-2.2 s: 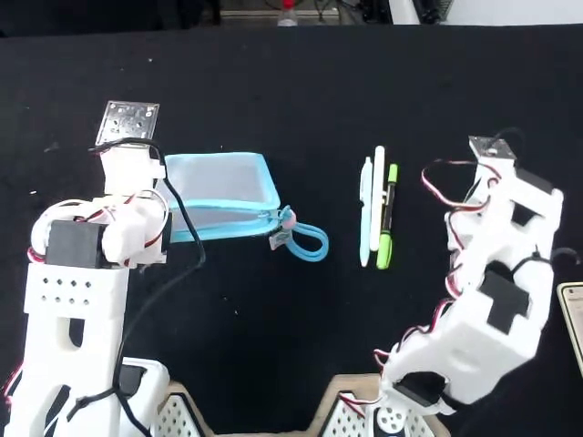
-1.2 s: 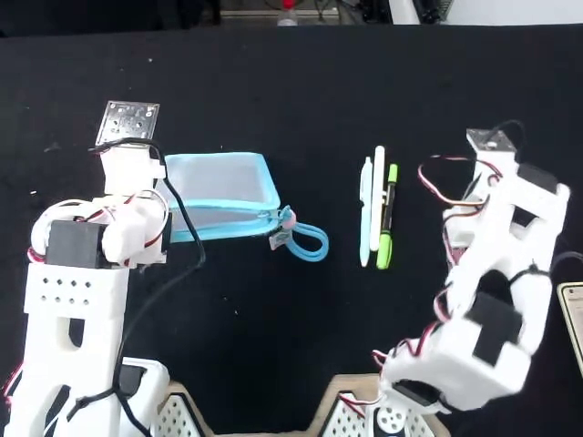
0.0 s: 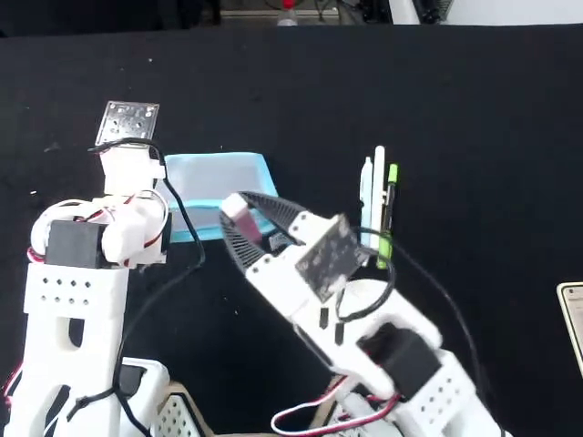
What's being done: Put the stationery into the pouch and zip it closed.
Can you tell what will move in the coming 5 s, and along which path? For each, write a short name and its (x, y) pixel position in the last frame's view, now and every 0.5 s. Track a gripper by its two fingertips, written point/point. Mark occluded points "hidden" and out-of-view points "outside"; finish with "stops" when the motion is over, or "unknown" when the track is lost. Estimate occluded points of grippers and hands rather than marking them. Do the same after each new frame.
blue mesh zipper pouch: (216, 197) (216, 196) (216, 196) (216, 196) (216, 197) (216, 196) (216, 196) (211, 197) (202, 198) (198, 198) (193, 198)
pink and white eraser: (241, 217) (220, 210) (228, 207) (236, 204) (251, 233) (313, 311) (359, 363) (360, 362) (361, 364) (364, 369) (364, 369)
left gripper: (157, 209)/(149, 209) (157, 209)/(149, 209) (157, 209)/(150, 209) (158, 209)/(151, 209) (158, 209)/(151, 209) (158, 209)/(150, 209) (158, 209)/(150, 209) (152, 209)/(144, 209) (141, 209)/(134, 209) (137, 209)/(129, 209) (131, 209)/(124, 209)
right gripper: (220, 209)/(240, 192) (202, 208)/(220, 189) (210, 205)/(227, 187) (218, 202)/(235, 184) (219, 212)/(243, 186) (271, 211)/(293, 192) (328, 236)/(348, 221) (355, 290)/(373, 274) (355, 321)/(368, 301) (359, 339)/(364, 315) (359, 336)/(365, 312)

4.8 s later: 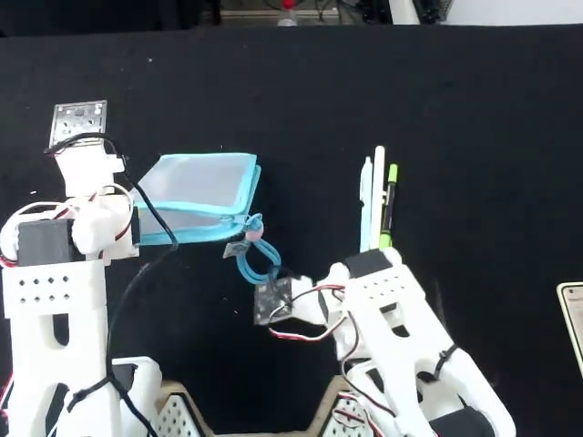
blue mesh zipper pouch: (193, 198) (193, 198) (193, 198) (193, 198) (193, 198) (193, 198) (193, 198) (193, 198) (193, 198) (188, 197) (179, 195)
left gripper: (131, 209)/(124, 209) (131, 209)/(124, 209) (131, 209)/(124, 209) (131, 209)/(124, 209) (131, 209)/(124, 209) (131, 209)/(124, 209) (131, 209)/(124, 209) (131, 209)/(124, 209) (131, 209)/(124, 209) (126, 209)/(118, 209) (118, 209)/(111, 209)
right gripper: (357, 337)/(363, 313) (363, 335)/(370, 311) (355, 344)/(363, 320) (353, 348)/(361, 324) (357, 362)/(364, 341) (366, 341)/(375, 319) (377, 340)/(380, 317) (388, 339)/(385, 315) (387, 347)/(379, 325) (370, 360)/(359, 338) (348, 364)/(345, 340)

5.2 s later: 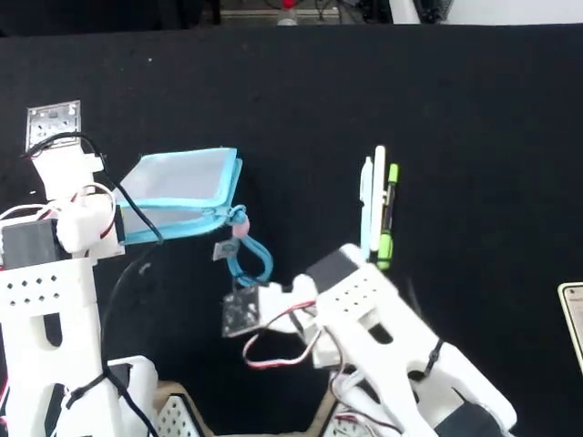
blue mesh zipper pouch: (176, 194) (176, 194) (167, 193) (158, 191) (149, 190) stops
left gripper: (116, 209)/(108, 209) (116, 209)/(108, 209) (109, 208)/(101, 208) (102, 207)/(94, 208) (95, 206)/(87, 207) stops
right gripper: (341, 362)/(343, 337) (346, 375)/(348, 351) (346, 377)/(350, 354) (346, 379)/(353, 356) (346, 381)/(355, 359) (351, 355)/(358, 331) (347, 369)/(356, 348) (343, 379)/(354, 359) (341, 381)/(352, 361) (343, 381)/(354, 361) (347, 379)/(359, 359)

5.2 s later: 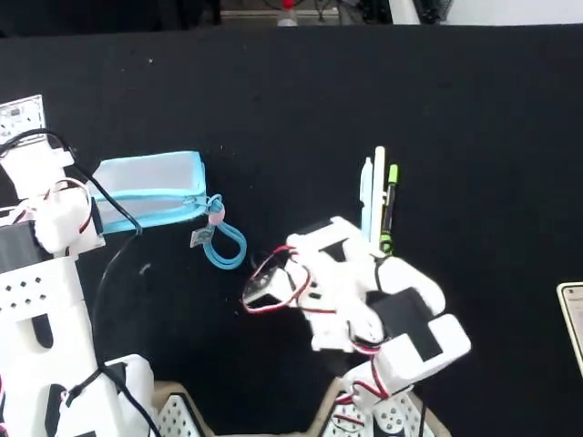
right gripper: (348, 379)/(361, 359) (352, 368)/(361, 346) (344, 381)/(357, 361) (351, 374)/(366, 357) (349, 376)/(364, 358) (337, 370)/(349, 350) (336, 374)/(348, 354) (341, 386)/(355, 368) (341, 386)/(355, 368) (348, 370)/(363, 351) (348, 365)/(360, 345)

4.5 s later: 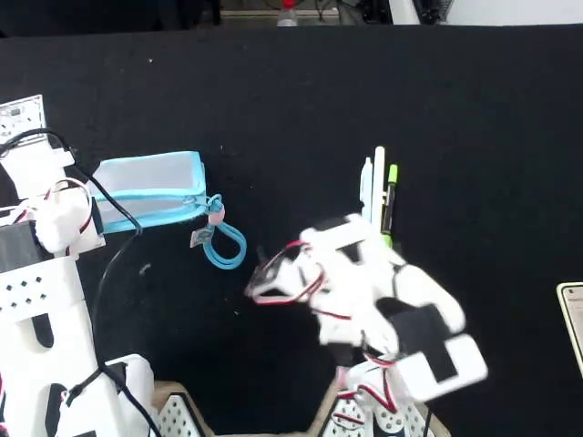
pink and white eraser: (359, 378) (358, 380) (358, 382) (358, 381) (357, 379) (357, 378) (357, 374) (356, 370) (355, 366) stops
right gripper: (348, 370)/(363, 351) (348, 365)/(360, 345) (345, 377)/(355, 356) (344, 379)/(358, 360) (349, 364)/(360, 344) (348, 366)/(356, 343) (347, 363)/(355, 340) (349, 350)/(357, 326) (351, 336)/(359, 312) (343, 359)/(346, 333) (348, 377)/(353, 351)

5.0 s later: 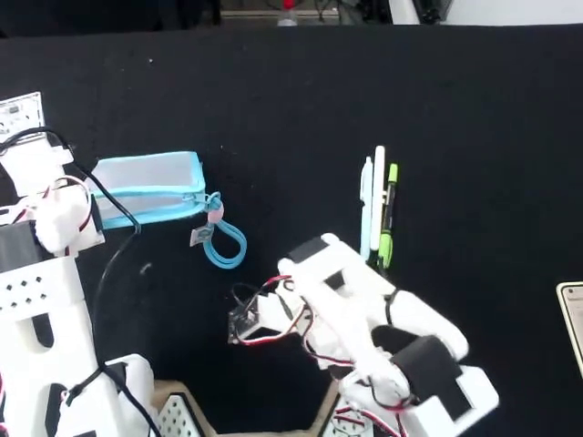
pink and white eraser: (355, 362) (358, 350) (359, 352) (359, 353) (359, 353) (359, 350) (361, 342) (362, 337) (362, 337) (359, 334) (354, 329)
right gripper: (348, 377)/(353, 351) (353, 360)/(360, 336) (352, 328)/(359, 304) (355, 341)/(359, 316) (358, 355)/(360, 329) (363, 358)/(362, 331) (370, 348)/(365, 321) (375, 341)/(363, 318) (378, 338)/(359, 321) (376, 335)/(358, 320) (371, 331)/(355, 316)

